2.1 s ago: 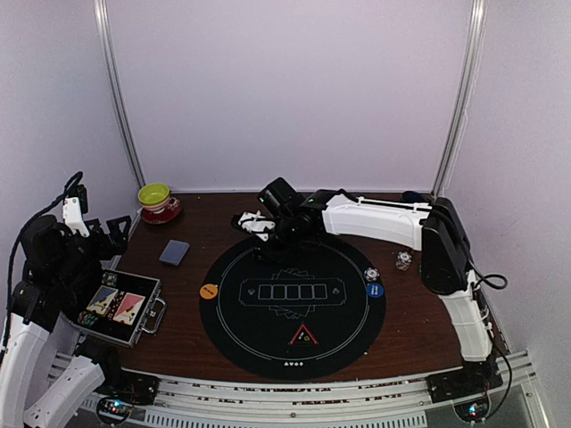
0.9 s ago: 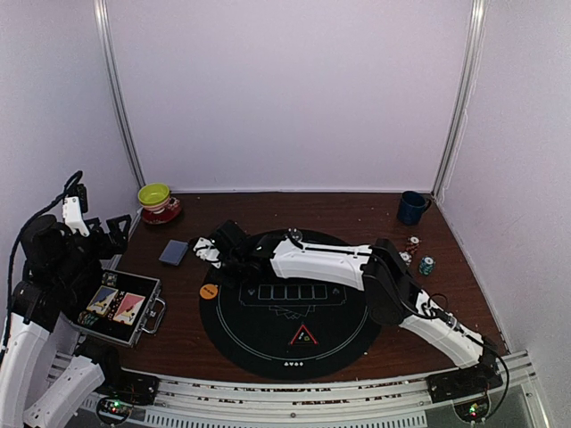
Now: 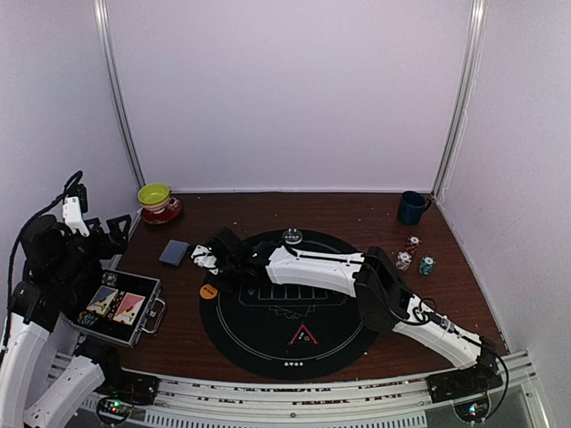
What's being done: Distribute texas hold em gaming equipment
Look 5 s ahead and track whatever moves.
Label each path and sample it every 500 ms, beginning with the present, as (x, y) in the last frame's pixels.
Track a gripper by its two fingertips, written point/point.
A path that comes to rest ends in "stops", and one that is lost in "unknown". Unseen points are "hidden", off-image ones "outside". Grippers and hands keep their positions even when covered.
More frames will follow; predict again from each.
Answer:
left gripper: (107, 221)/(129, 216) (107, 221)/(129, 216) (107, 221)/(129, 216) (107, 221)/(129, 216) (107, 221)/(129, 216) (107, 221)/(129, 216) (107, 221)/(129, 216) (106, 221)/(129, 216) (102, 219)/(128, 215) (98, 218)/(126, 215) (95, 217)/(125, 214)
right gripper: (211, 281)/(216, 272) (210, 281)/(215, 271) (211, 281)/(216, 271) (215, 282)/(218, 269) (224, 283)/(226, 269) (222, 282)/(225, 268) (221, 282)/(224, 268) (237, 279)/(238, 266) (298, 269)/(298, 256) (360, 259)/(357, 245) (413, 249)/(409, 236)

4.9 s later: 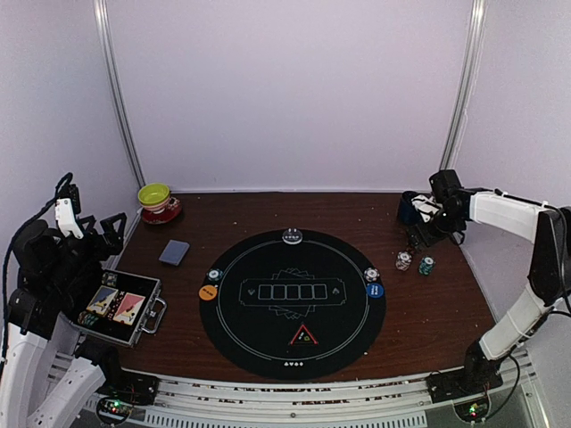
right gripper: (413, 250)/(409, 236) (416, 249)/(411, 237) (414, 250)/(410, 237) (419, 253)/(415, 241) (425, 257)/(421, 245) (424, 255)/(419, 242) (413, 254)/(408, 242) (404, 262)/(398, 250) (405, 265)/(398, 254) stops

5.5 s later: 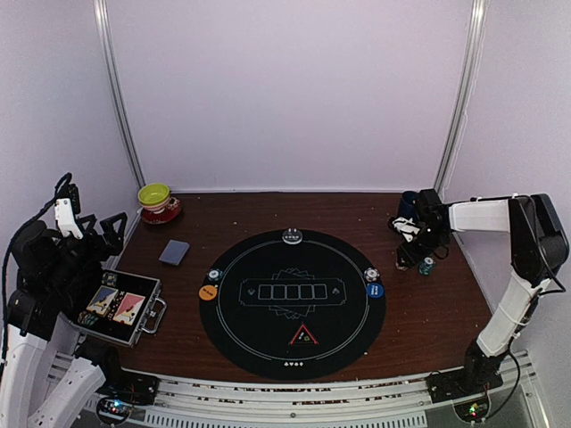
white poker chips: (404, 258) (403, 256) (398, 239) (306, 212) (249, 231) (229, 244) hidden hidden hidden hidden hidden
right gripper: (405, 265)/(400, 256) (405, 262)/(400, 253) (400, 245)/(394, 237) (305, 219)/(305, 208) (246, 236)/(249, 226) (223, 254)/(227, 246) (218, 266)/(222, 257) (220, 267)/(224, 259) (220, 267)/(225, 259) (220, 268)/(225, 257) (259, 259)/(261, 247)

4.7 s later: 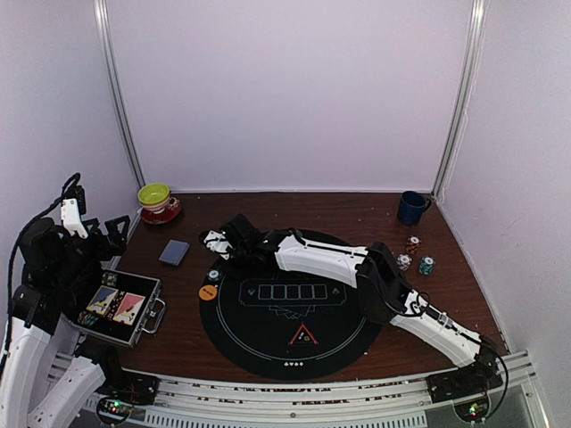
right gripper: (220, 268)/(226, 257) (278, 254)/(279, 242) (336, 240)/(331, 228) (383, 239)/(375, 228) (401, 252)/(393, 242) (403, 257)/(394, 247) (404, 260)/(395, 250) (405, 264)/(396, 254) (405, 265)/(398, 256) (405, 264)/(398, 256) (405, 258)/(398, 250)

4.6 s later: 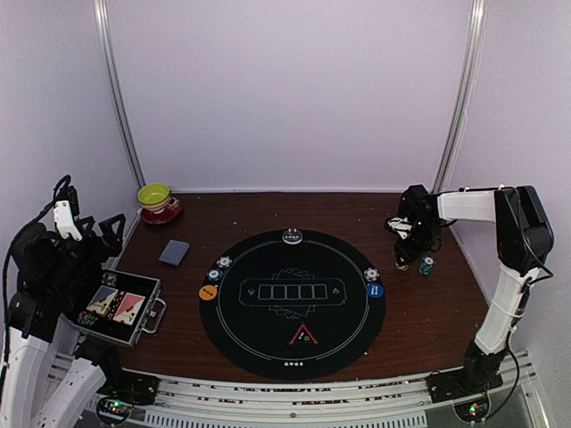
white poker chips: (403, 259) (403, 251) (395, 244) (349, 220) hidden hidden hidden hidden hidden hidden (310, 236)
right gripper: (405, 263)/(398, 256) (404, 256)/(398, 249) (396, 250)/(391, 242) (351, 227)/(345, 219) (322, 227)/(318, 219) (309, 235)/(305, 227) (309, 240)/(305, 232) (309, 240)/(304, 232) (310, 242)/(303, 231) (351, 235)/(344, 224) (396, 228)/(388, 217)

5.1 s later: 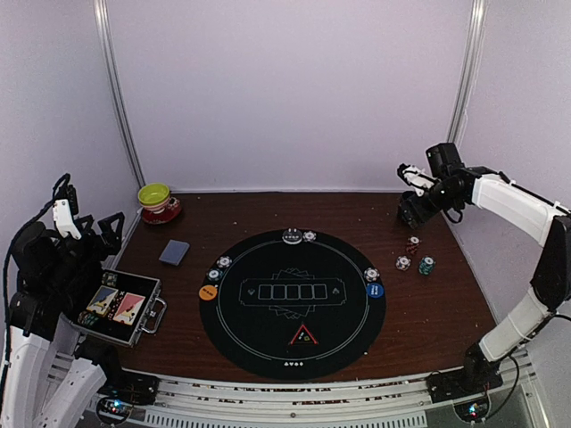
green poker chips: (427, 262) (427, 262) (427, 262) (427, 262) (427, 262) (427, 262) (427, 262) (427, 262) (427, 262) (424, 255) (406, 239)
right gripper: (408, 226)/(401, 215) (417, 248)/(411, 236) (419, 252)/(414, 241) (420, 254)/(415, 242) (423, 258)/(417, 246) (425, 261)/(419, 249) (426, 265)/(420, 253) (426, 267)/(421, 257) (426, 266)/(422, 257) (424, 260)/(420, 251) (406, 245)/(401, 236)

